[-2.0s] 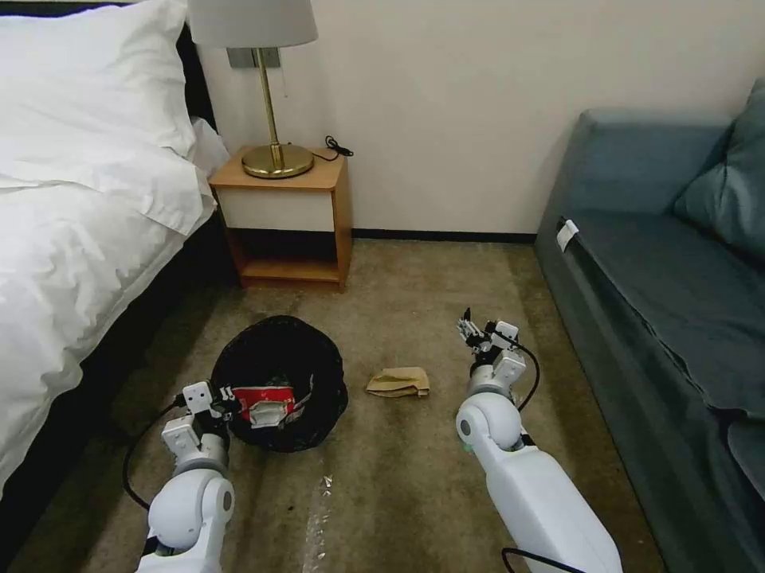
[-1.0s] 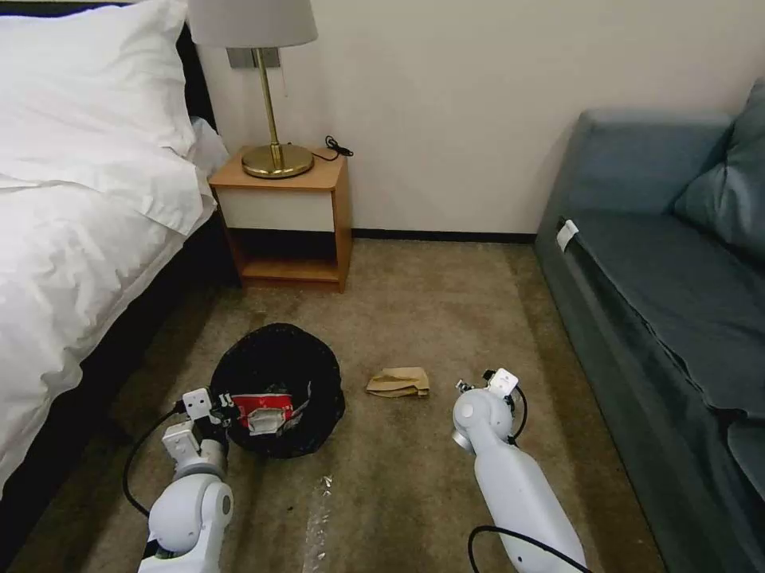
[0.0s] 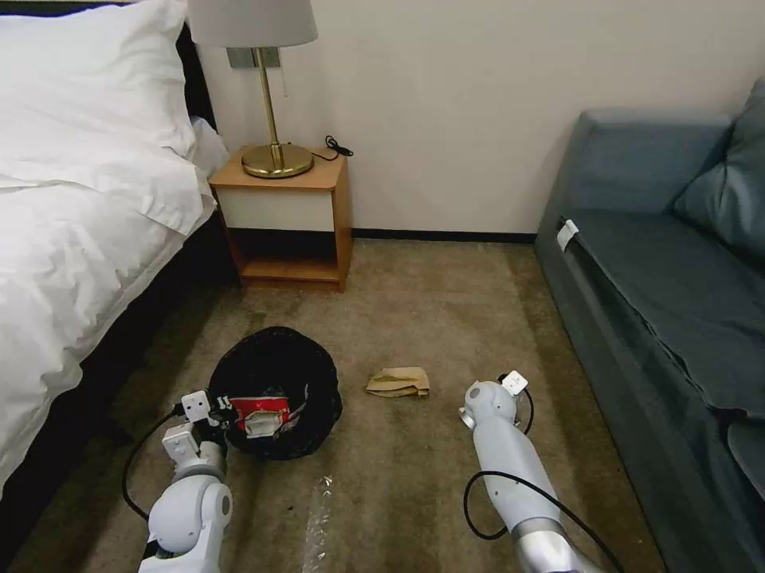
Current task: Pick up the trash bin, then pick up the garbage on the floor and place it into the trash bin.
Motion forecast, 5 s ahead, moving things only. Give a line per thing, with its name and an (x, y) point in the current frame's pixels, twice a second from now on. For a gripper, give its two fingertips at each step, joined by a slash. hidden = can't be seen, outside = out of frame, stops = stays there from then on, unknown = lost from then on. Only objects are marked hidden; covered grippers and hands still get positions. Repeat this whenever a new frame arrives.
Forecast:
trash bin with black liner: (275, 393) (276, 394) (277, 393) (277, 392) (279, 392) (283, 392) (287, 387) (290, 385) (290, 384) (287, 383) (280, 382)
plastic bottle with green label: hidden hidden hidden hidden (469, 353) (404, 300) (342, 294) (318, 322) (318, 361) (316, 379) (312, 384)
red and white package: (259, 414) (261, 415) (261, 414) (262, 414) (264, 413) (268, 413) (272, 409) (274, 406) (276, 405) (272, 404) (265, 402)
robot's left gripper: (220, 388)/(221, 387) (221, 388)/(223, 388) (221, 386)/(222, 386) (220, 386)/(222, 386) (225, 387)/(226, 386) (230, 386)/(231, 385) (234, 382)/(235, 381) (234, 378)/(236, 378) (236, 377)/(238, 377) (237, 378)/(238, 377) (230, 379)/(232, 379)
robot's right gripper: (513, 417)/(485, 389) (513, 416)/(492, 395) (507, 410)/(501, 404) (507, 402)/(506, 401) (477, 348)/(476, 347) (404, 304)/(403, 303) (338, 295)/(337, 295) (321, 334)/(319, 334) (325, 355)/(311, 356) (338, 356)/(297, 360) (373, 320)/(325, 320)

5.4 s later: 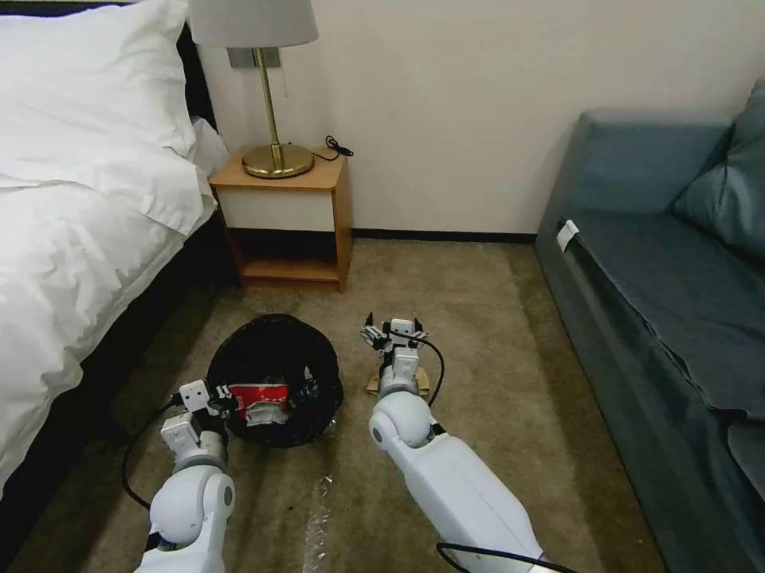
robot's right gripper: (415, 320)/(372, 315) (421, 336)/(382, 323) (438, 355)/(402, 341) (435, 380)/(397, 389) (428, 384)/(400, 408) (426, 378)/(406, 404) (424, 374)/(405, 399) (417, 385)/(410, 395) (414, 392)/(414, 392) (407, 388)/(407, 388) (410, 383)/(400, 396)

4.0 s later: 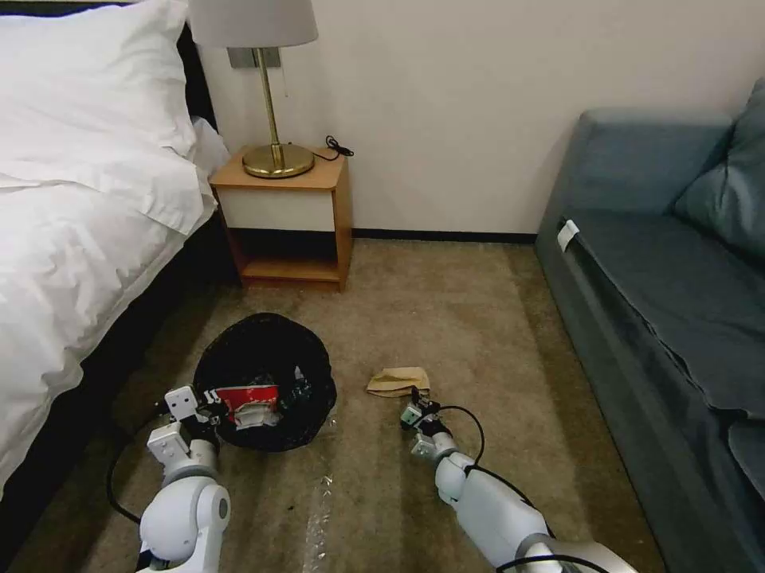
trash bin with black liner: (265, 382) (267, 380) (269, 378) (270, 377) (269, 377) (269, 376) (269, 373) (270, 371) (273, 372) (275, 373) (279, 373)
plastic bottle with green label: (299, 387) (301, 385) (303, 383) (303, 382) (303, 381) (303, 380) (303, 376) (304, 374) (306, 375) (308, 376) (313, 377)
robot's right gripper: (414, 392)/(414, 392) (407, 388)/(407, 388) (410, 383)/(400, 396) (418, 379)/(401, 406) (420, 383)/(404, 411) (429, 378)/(413, 406) (427, 382)/(414, 411) (439, 384)/(427, 413) (437, 389)/(429, 411) (434, 403)/(432, 409) (433, 399)/(433, 399)

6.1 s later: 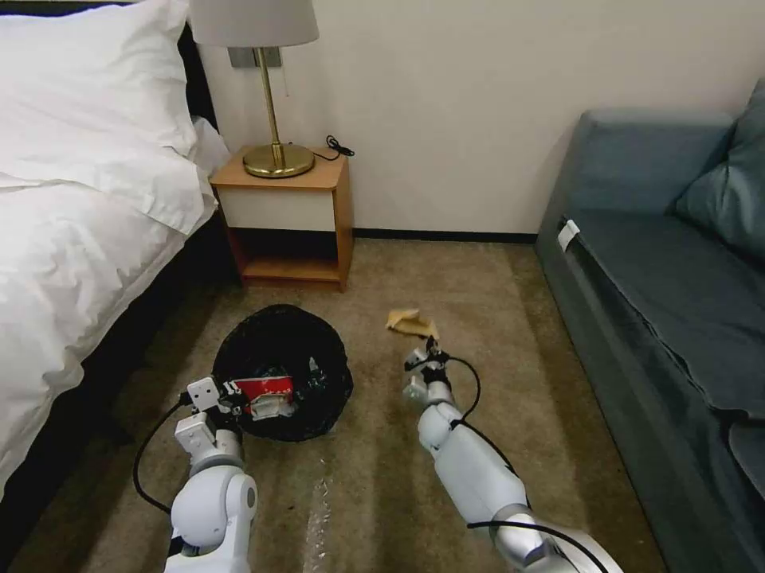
trash bin with black liner: (282, 372) (282, 372) (282, 372) (286, 369) (287, 368) (291, 369) (296, 370) (298, 370) (292, 369) (289, 368) (291, 362)
brown paper bag: (411, 324) (388, 297) (366, 271) (347, 276) (312, 315) (301, 335) (298, 347) (268, 347) (265, 347) (290, 361) (299, 359)
red and white package: (265, 395) (266, 395) (267, 395) (270, 396) (273, 395) (277, 396) (282, 397) (283, 397) (279, 396) (276, 397) (277, 391)
robot's left gripper: (224, 372)/(225, 372) (225, 374)/(226, 373) (224, 371)/(226, 370) (229, 369)/(230, 369) (232, 368)/(233, 367) (236, 368)/(237, 368) (240, 370)/(242, 370) (241, 369)/(242, 369) (235, 369)/(236, 369) (233, 369)/(234, 368) (233, 359)/(234, 358)
robot's right gripper: (433, 334)/(433, 334) (427, 297)/(427, 297) (370, 294)/(370, 294) (345, 302)/(345, 302) (309, 342)/(309, 342) (304, 369)/(304, 370) (311, 367)/(308, 369) (320, 356)/(298, 376) (336, 339)/(298, 372) (349, 324)/(310, 354) (466, 272)/(417, 284)

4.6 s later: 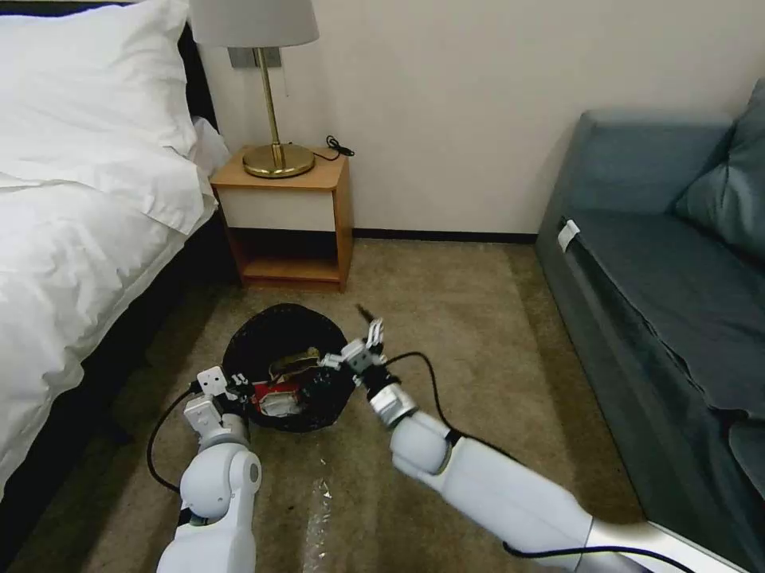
trash bin with black liner: (288, 368) (291, 361) (294, 357) (295, 349) (295, 338) stops
plastic bottle with green label: (320, 377) (324, 370) (328, 366) (329, 354) (327, 337) (325, 335) (323, 333) stops
brown paper bag: (295, 364) (299, 357) (305, 354) (308, 347) (310, 336) (310, 338) (309, 336) (307, 327) stops
red and white package: (276, 397) (278, 389) (282, 385) (289, 378) (297, 367) hidden hidden hidden hidden hidden hidden
robot's left gripper: (233, 368)/(234, 368) (234, 357)/(236, 356) (242, 353)/(243, 352) (245, 351)/(245, 351) (251, 350)/(252, 350) (252, 354)/(253, 353) (246, 360)/(258, 347) (232, 355)/(263, 327) (207, 332)/(253, 317) (203, 314)/(253, 313) (214, 328)/(262, 328)
robot's right gripper: (357, 310)/(317, 339) (497, 276)/(447, 284) (560, 311)/(506, 307) (569, 332)/(514, 327) (576, 350)/(520, 345) (575, 356)/(519, 352) (571, 358)/(516, 354) (571, 361)/(516, 357) (578, 361)/(523, 355) (592, 359)/(536, 351) (602, 365)/(545, 355)

